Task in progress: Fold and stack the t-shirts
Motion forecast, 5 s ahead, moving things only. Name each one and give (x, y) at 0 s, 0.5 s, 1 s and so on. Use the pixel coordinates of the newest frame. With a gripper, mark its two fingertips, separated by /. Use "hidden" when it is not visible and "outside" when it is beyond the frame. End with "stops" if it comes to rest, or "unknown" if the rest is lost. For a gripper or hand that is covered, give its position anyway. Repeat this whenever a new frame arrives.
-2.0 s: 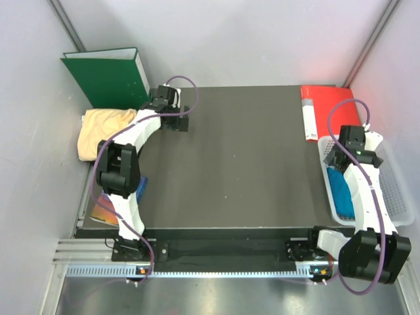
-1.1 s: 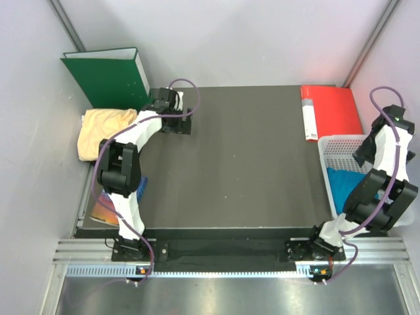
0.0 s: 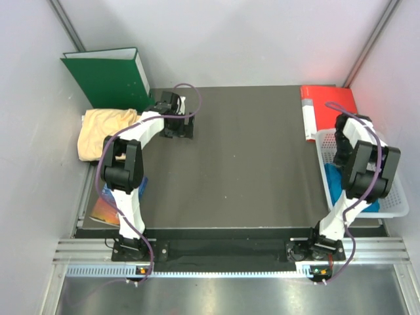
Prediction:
blue t-shirt: (350, 188) (354, 138) (283, 123) (234, 149) (233, 149) (233, 148) (235, 144) (242, 143) (250, 152) stops
robot's left gripper: (173, 137)/(193, 138) (174, 135)/(193, 136) (169, 134)/(189, 135) (173, 133)/(192, 134) (184, 139)/(203, 141) (188, 138)/(188, 138) (183, 118)/(183, 118) (173, 128)/(188, 129) (191, 125)/(207, 125) (203, 131)/(211, 131) (204, 127)/(204, 127)
robot's right gripper: (348, 180)/(348, 180) (380, 115)/(380, 115) (260, 92)/(260, 92) (218, 148)/(236, 138) (267, 139)/(288, 138) (267, 137)/(268, 137) (272, 106)/(272, 106) (274, 164)/(291, 167) (269, 144)/(292, 148) (264, 142)/(286, 145) (267, 137)/(288, 140)

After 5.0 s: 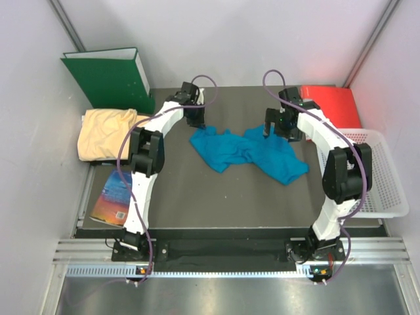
blue t-shirt: (250, 152) (244, 143) (241, 140) (241, 140) (237, 111) (226, 149) stops
robot's left gripper: (204, 127)/(204, 127) (185, 87)/(185, 87) (185, 95)/(185, 95) (180, 92)/(180, 92) (163, 120)/(163, 120) (151, 160)/(173, 154) (170, 140)/(189, 137) (182, 134)/(182, 134) (170, 104)/(173, 103) (174, 121)/(191, 117) (179, 130)/(195, 127)
robot's right gripper: (267, 137)/(288, 140) (259, 135)/(280, 138) (261, 128)/(279, 130) (269, 121)/(269, 121) (293, 94)/(294, 94) (285, 156)/(285, 156) (280, 151)/(281, 151) (281, 143)/(281, 143) (273, 146)/(292, 148) (272, 147)/(290, 150) (282, 127)/(300, 131)

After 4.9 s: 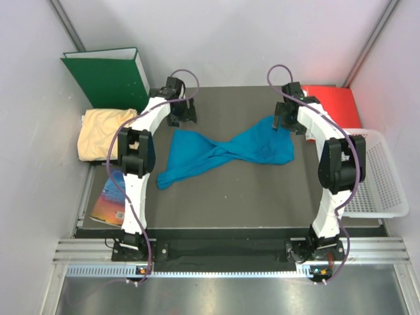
blue t-shirt: (226, 150) (226, 150) (226, 150) (226, 150) (225, 150) (218, 145) (217, 145) (219, 134) (221, 134) stops
robot's left gripper: (179, 126)/(195, 122) (169, 135)/(186, 132) (165, 138)/(181, 134) (179, 131)/(180, 131) (177, 131)/(177, 131) (162, 109)/(162, 109) (160, 108)/(160, 108) (149, 100)/(149, 100) (157, 101)/(157, 101) (159, 107)/(159, 107) (159, 113)/(159, 113)
robot's right gripper: (279, 130)/(297, 133) (289, 126)/(307, 130) (287, 126)/(305, 130) (288, 126)/(306, 130) (289, 126)/(307, 130) (281, 139)/(297, 143) (277, 144)/(277, 144) (280, 98)/(280, 98) (273, 103)/(285, 114) (274, 116)/(282, 121) (266, 124)/(273, 129)

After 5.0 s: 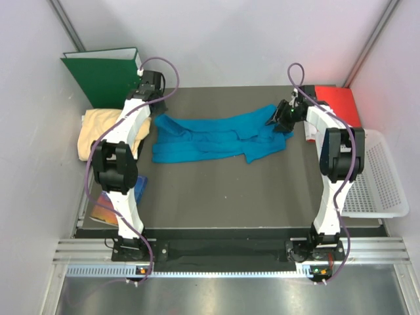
blue t-shirt: (222, 136) (222, 136) (222, 136) (222, 136) (222, 136) (222, 136) (222, 136) (222, 136) (222, 132) (225, 138) (230, 153)
robot's left gripper: (159, 113)/(159, 113) (159, 113)/(159, 113) (160, 113)/(160, 113) (160, 113)/(160, 113) (159, 113)/(159, 113) (160, 114)/(160, 114) (160, 114)/(160, 114) (160, 116)/(160, 116) (160, 110)/(160, 110) (152, 83)/(152, 83) (124, 79)/(124, 79)
robot's right gripper: (266, 125)/(273, 130) (268, 126)/(276, 131) (266, 128)/(274, 133) (262, 127)/(262, 127) (269, 118)/(272, 119) (269, 122)/(273, 124) (270, 128)/(275, 130) (268, 132)/(269, 132) (272, 107)/(272, 107) (295, 71)/(295, 71) (343, 88)/(343, 88)

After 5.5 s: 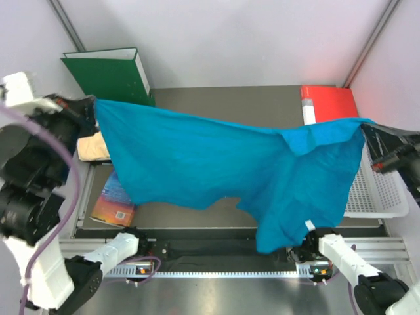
blue t-shirt: (234, 168) (228, 171) (227, 168) (225, 165) (225, 172) (225, 176) (225, 177) (225, 178) (226, 177) (228, 172) (229, 163)
robot's left gripper: (94, 94)/(94, 94) (150, 105)/(150, 105) (165, 109)/(165, 109) (152, 99)/(152, 99) (154, 131)/(154, 131) (144, 148)/(156, 146) (138, 148)/(160, 143) (167, 152)/(167, 152) (171, 150)/(171, 150) (168, 139)/(168, 139) (166, 119)/(166, 119)
robot's right gripper: (364, 118)/(364, 118) (302, 90)/(302, 90) (271, 110)/(271, 110) (277, 91)/(277, 91) (282, 137)/(282, 137) (285, 155)/(285, 155) (281, 177)/(298, 180) (280, 162)/(280, 162) (275, 157)/(275, 157) (274, 145)/(274, 145) (272, 127)/(272, 127)

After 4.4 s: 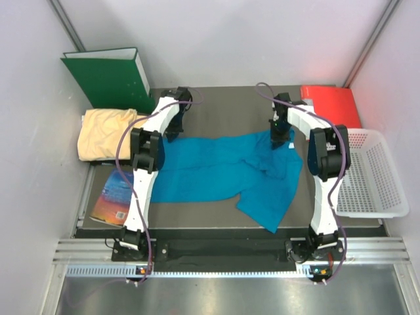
blue t-shirt: (227, 174) (229, 165) (230, 159) (230, 158) (230, 158) (230, 157) (231, 154) (231, 148) (229, 145) stops
robot's left gripper: (169, 142)/(169, 142) (164, 121)/(164, 121) (171, 127)/(182, 124) (154, 173)/(175, 166) (151, 194)/(172, 188) (165, 197)/(165, 197) (163, 174)/(163, 174) (158, 176)/(158, 176) (160, 165)/(160, 165) (154, 161)/(167, 155) (149, 160)/(168, 151)
robot's right gripper: (274, 148)/(274, 148) (272, 129)/(272, 129) (277, 115)/(290, 116) (287, 175)/(302, 177) (283, 194)/(295, 197) (284, 199)/(284, 199) (285, 170)/(285, 170) (287, 147)/(287, 147) (276, 134)/(276, 134) (267, 119)/(267, 119) (267, 111)/(275, 119)

